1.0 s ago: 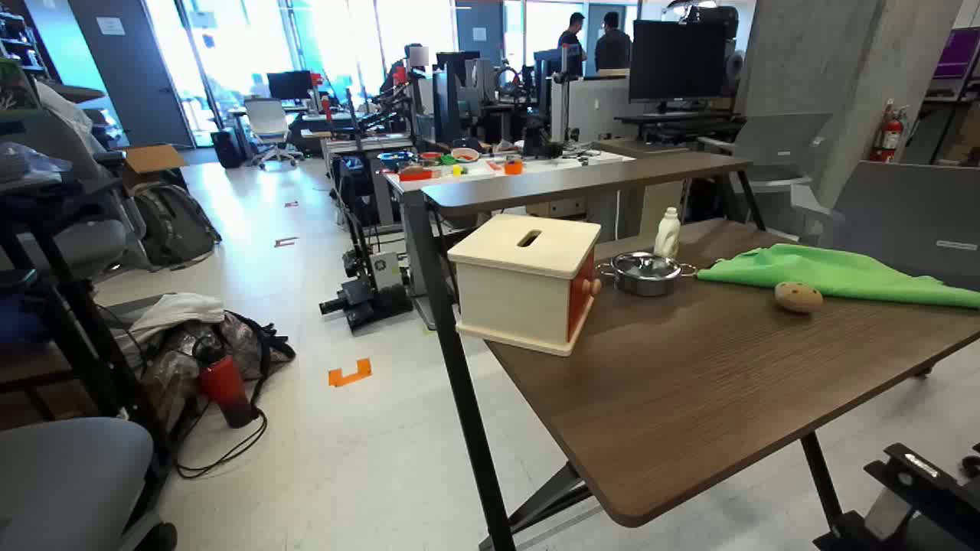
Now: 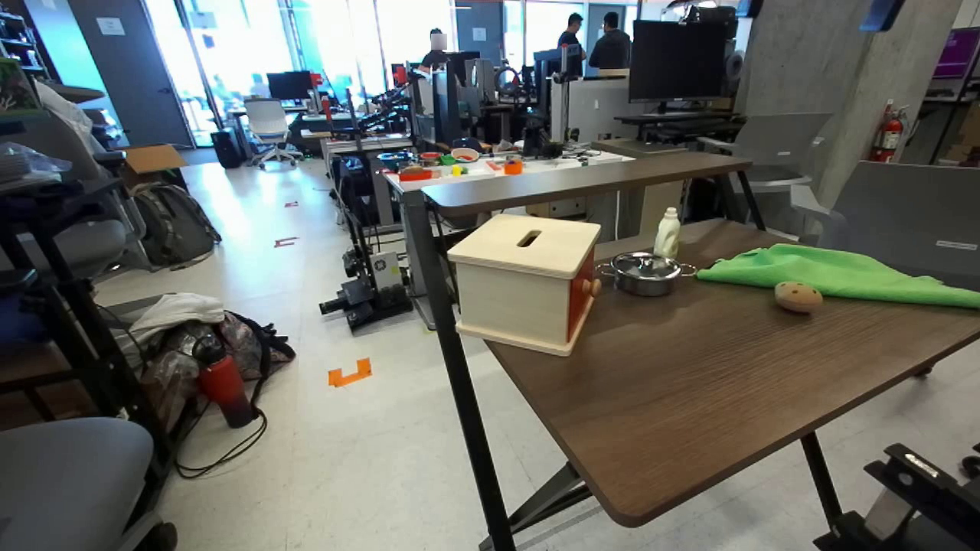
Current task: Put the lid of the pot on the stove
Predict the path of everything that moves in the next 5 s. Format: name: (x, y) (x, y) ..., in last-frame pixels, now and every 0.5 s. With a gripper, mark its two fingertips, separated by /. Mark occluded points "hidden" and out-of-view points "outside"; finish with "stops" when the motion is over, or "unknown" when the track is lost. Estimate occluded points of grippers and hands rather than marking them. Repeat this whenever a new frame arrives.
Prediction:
gripper: (869, 31)/(753, 21) (796, 152)/(707, 152) (734, 209)/(660, 208) (679, 226)/(615, 216) (653, 245)/(594, 232) (657, 249)/(597, 239) (667, 263)/(606, 255) (665, 262)/(618, 257) (662, 265)/(628, 263) (650, 263)/(637, 262) (649, 263)/(636, 262)

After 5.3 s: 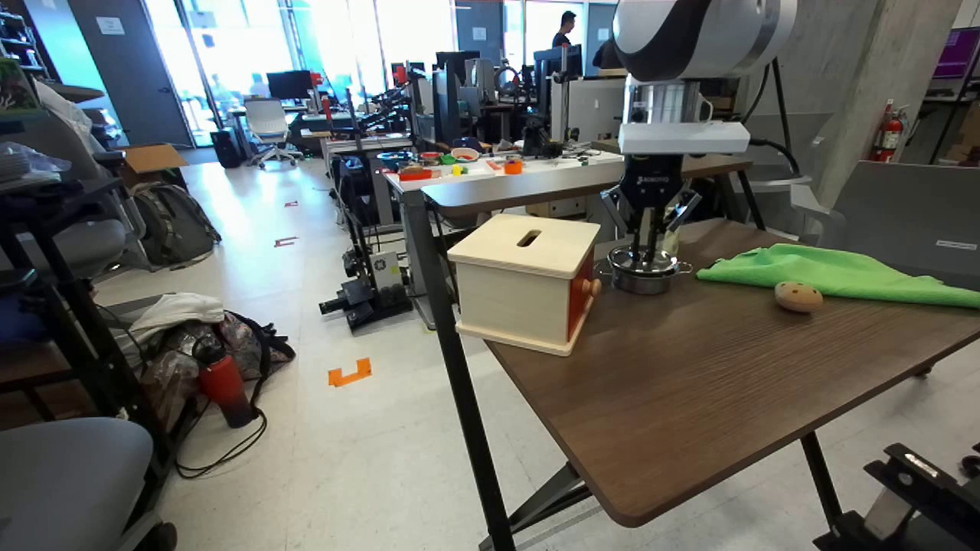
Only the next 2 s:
silver pot lid: (643, 259) (672, 220) (741, 242) (742, 285) (742, 327)
gripper: (649, 255)/(636, 256) (679, 215)/(666, 217) (750, 237)/(734, 239) (780, 315)/(762, 317) (768, 343)/(745, 343)

